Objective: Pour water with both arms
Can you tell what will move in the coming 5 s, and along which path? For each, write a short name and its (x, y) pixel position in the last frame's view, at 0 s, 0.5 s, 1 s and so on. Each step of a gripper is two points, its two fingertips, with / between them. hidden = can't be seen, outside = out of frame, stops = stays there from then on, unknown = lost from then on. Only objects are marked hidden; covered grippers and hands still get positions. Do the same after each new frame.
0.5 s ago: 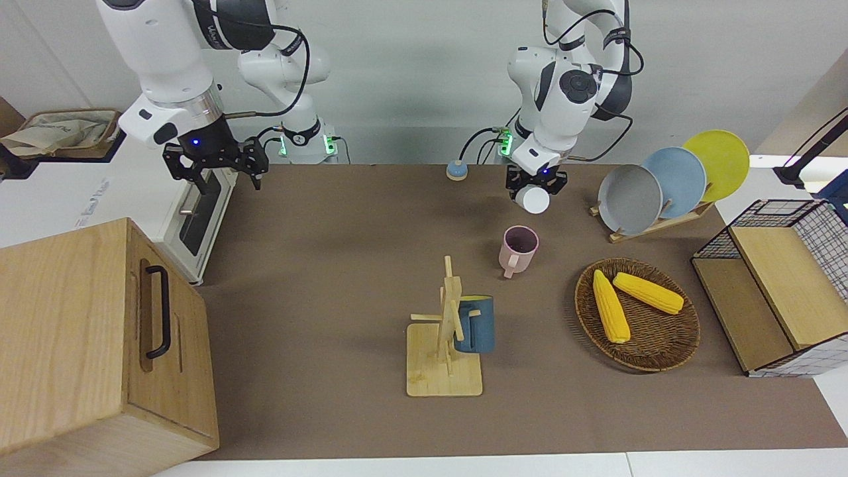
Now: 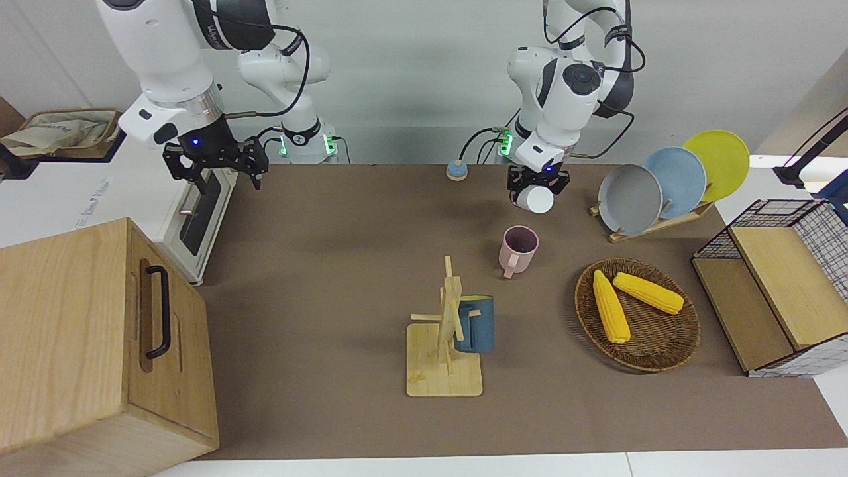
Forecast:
white bottle with metal cap: (535, 197) (587, 196) (639, 194) (707, 196) (785, 200) (829, 204) (839, 209) (835, 226) (828, 237) stops
right gripper: (514, 200)/(553, 197) (564, 202)/(601, 197) (615, 205)/(650, 196) (682, 209)/(717, 198) (761, 214)/(797, 201) (808, 217)/(843, 205) (818, 221)/(847, 209) (811, 237)/(846, 224) (806, 249)/(840, 235) stops

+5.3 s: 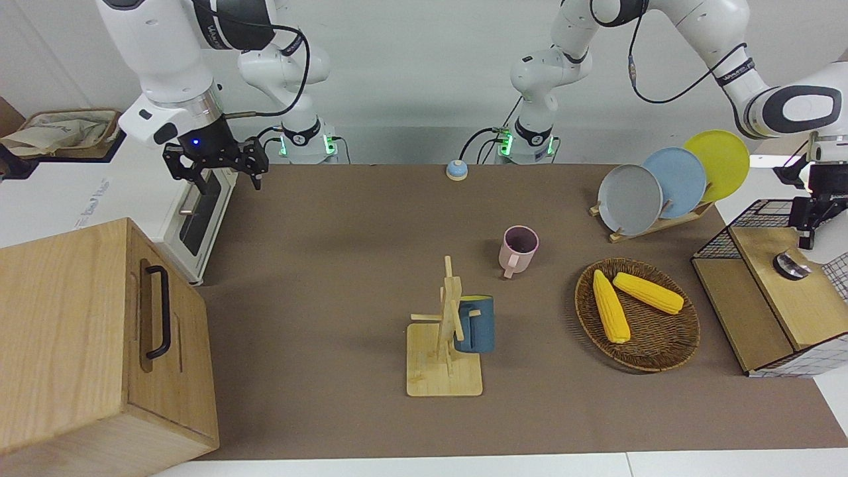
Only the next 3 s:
right gripper: (806, 248)/(847, 233) (803, 235)/(847, 223) (781, 222)/(826, 213) (757, 209)/(802, 203) (733, 196)/(778, 193) (687, 190)/(734, 188) (648, 184)/(696, 184)

